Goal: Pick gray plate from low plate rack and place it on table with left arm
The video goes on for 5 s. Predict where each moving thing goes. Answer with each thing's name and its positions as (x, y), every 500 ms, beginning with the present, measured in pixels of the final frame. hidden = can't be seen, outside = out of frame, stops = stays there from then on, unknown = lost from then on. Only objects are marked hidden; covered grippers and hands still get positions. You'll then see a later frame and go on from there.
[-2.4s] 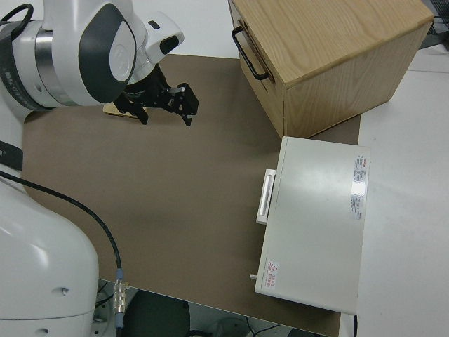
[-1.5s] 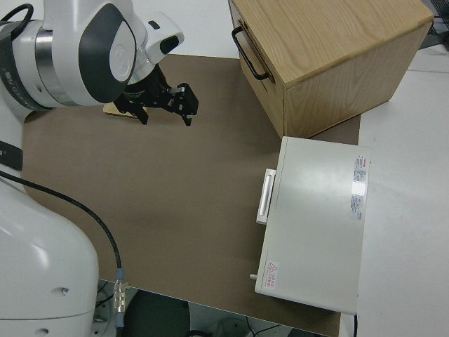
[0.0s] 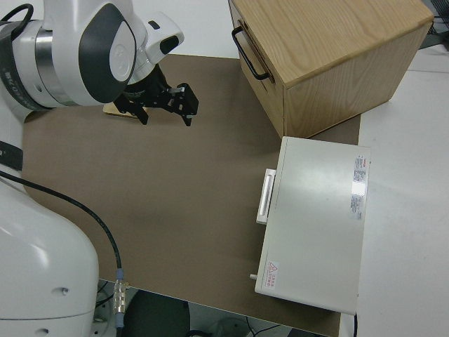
gray plate: hidden hidden hidden (21, 182) (24, 183) (26, 185) (28, 186) (34, 188) stops

